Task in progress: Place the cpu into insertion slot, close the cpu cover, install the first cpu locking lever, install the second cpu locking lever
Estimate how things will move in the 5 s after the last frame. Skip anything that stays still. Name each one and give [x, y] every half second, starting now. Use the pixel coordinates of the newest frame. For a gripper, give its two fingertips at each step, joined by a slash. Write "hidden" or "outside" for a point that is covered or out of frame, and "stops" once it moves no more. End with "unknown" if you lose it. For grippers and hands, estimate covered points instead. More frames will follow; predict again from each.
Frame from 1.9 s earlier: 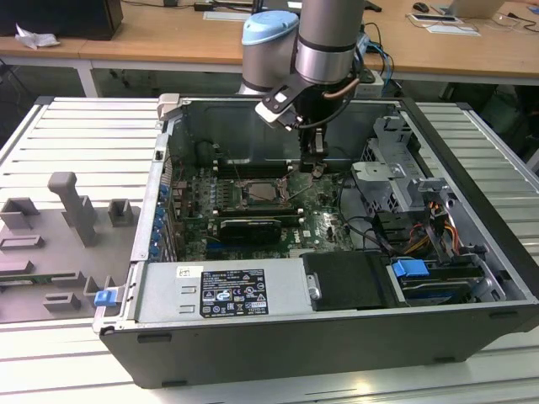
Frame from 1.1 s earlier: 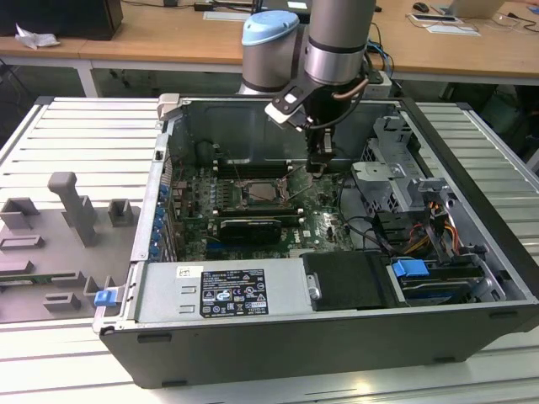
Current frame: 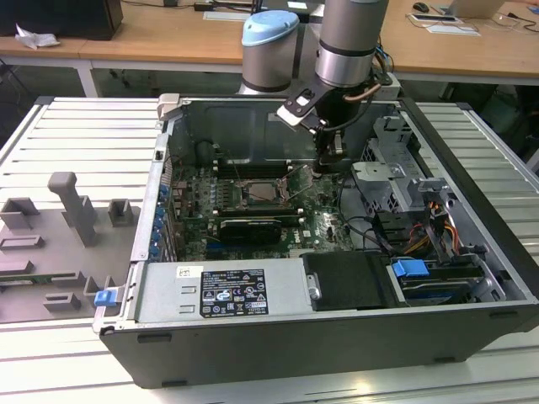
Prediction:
metal CPU socket cover: [296, 183] [295, 183] [295, 182] [293, 181] [290, 180] [287, 179] [285, 179] [282, 178] [269, 187] [263, 191] [263, 191]
gripper: [321, 172]/[321, 172] [321, 175]/[321, 174] [318, 175]/[318, 175] [314, 175]/[314, 175] [308, 175]/[308, 175] [303, 175]/[303, 175] [298, 176]/[298, 176] [293, 177]/[293, 177] [290, 178]/[290, 178] [287, 179]/[287, 179] [283, 181]/[283, 181]

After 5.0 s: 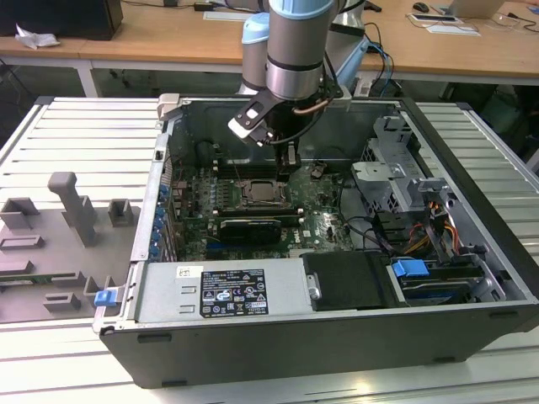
gripper: [283, 181]/[283, 181] [278, 183]/[278, 182] [271, 185]/[271, 185] [265, 188]/[265, 188] [259, 188]/[259, 188] [256, 189]/[255, 189] [253, 191]/[253, 190] [253, 192]/[253, 192] [253, 191]/[253, 191] [256, 189]/[256, 189] [261, 189]/[261, 189]

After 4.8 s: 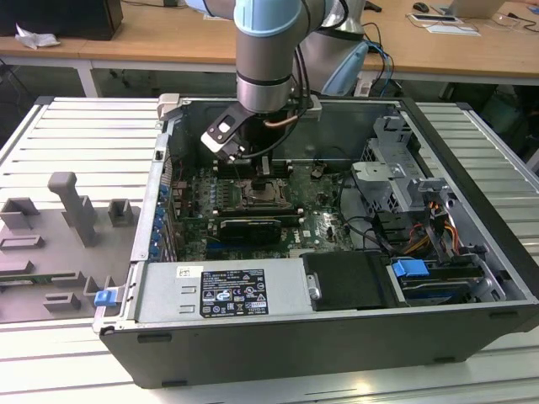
gripper: [260, 189]/[260, 189] [265, 189]/[265, 189] [267, 189]/[267, 189] [267, 188]/[267, 188] [267, 185]/[267, 184] [267, 183]/[267, 183] [268, 180]/[268, 180] [268, 177]/[268, 177] [269, 172]/[268, 172] [269, 168]/[269, 168] [270, 165]/[269, 165]

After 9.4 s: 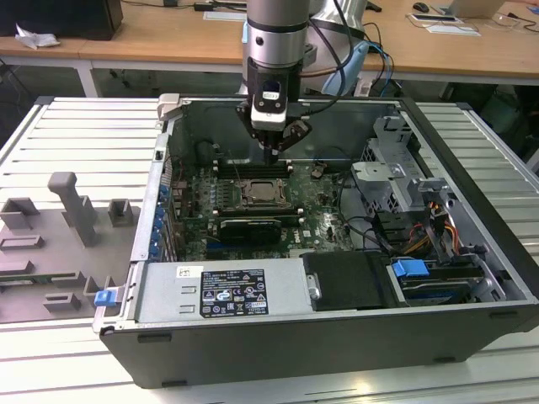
gripper: [271, 164]/[270, 164] [271, 164]/[270, 164] [271, 164]/[270, 164] [271, 164]/[270, 163] [271, 163]/[270, 163] [270, 163]/[270, 163] [270, 163]/[270, 163] [264, 163]/[264, 163] [253, 164]/[252, 164] [237, 166]/[237, 166] [229, 166]/[229, 166]

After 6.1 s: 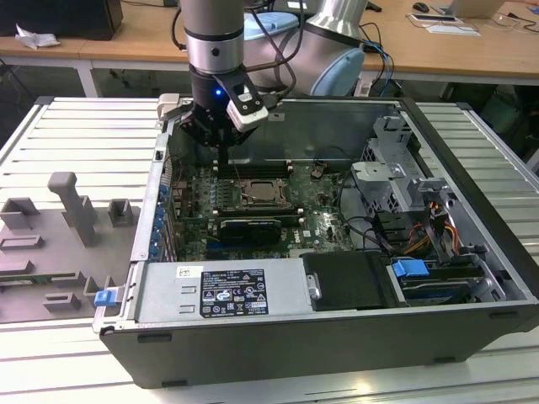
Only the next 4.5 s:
metal CPU locking lever: [235, 167] [235, 167] [236, 167] [239, 166] [243, 166] [251, 170] [258, 173] stops
gripper: [224, 163]/[224, 163] [224, 161]/[224, 161] [226, 160]/[225, 160] [231, 159]/[231, 159] [240, 159]/[240, 159] [250, 159]/[249, 159] [250, 158]/[250, 158] [252, 162]/[251, 162] [259, 167]/[259, 167] [262, 169]/[262, 169]

